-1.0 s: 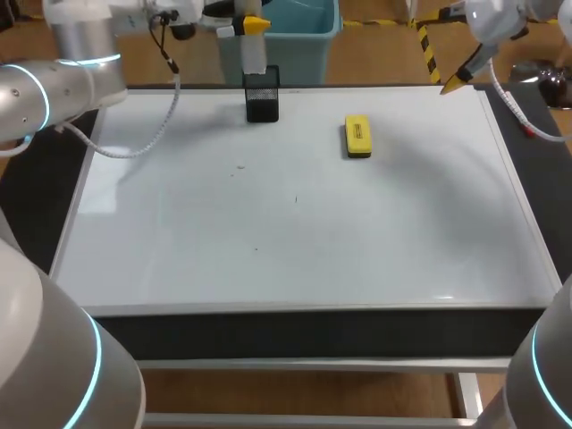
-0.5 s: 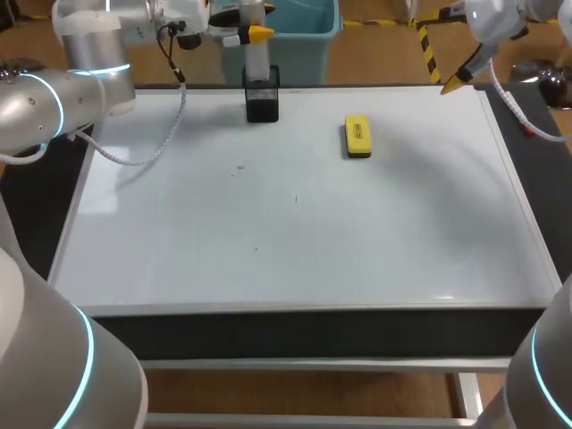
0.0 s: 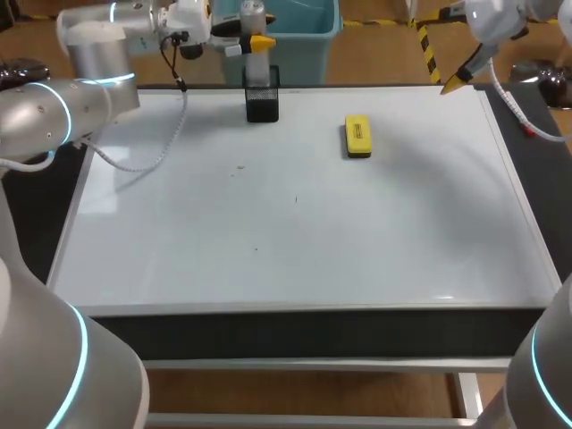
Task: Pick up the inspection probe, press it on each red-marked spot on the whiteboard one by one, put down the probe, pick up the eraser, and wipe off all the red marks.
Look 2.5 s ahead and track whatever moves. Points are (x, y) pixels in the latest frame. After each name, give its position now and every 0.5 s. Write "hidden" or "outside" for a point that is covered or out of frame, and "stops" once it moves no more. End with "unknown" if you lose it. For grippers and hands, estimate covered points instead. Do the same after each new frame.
white cylindrical inspection probe: (256, 45) (259, 57) (261, 67) (262, 72) stops
robot's left gripper: (268, 28) (271, 40) (274, 53) (273, 47) (245, 37) (214, 58)

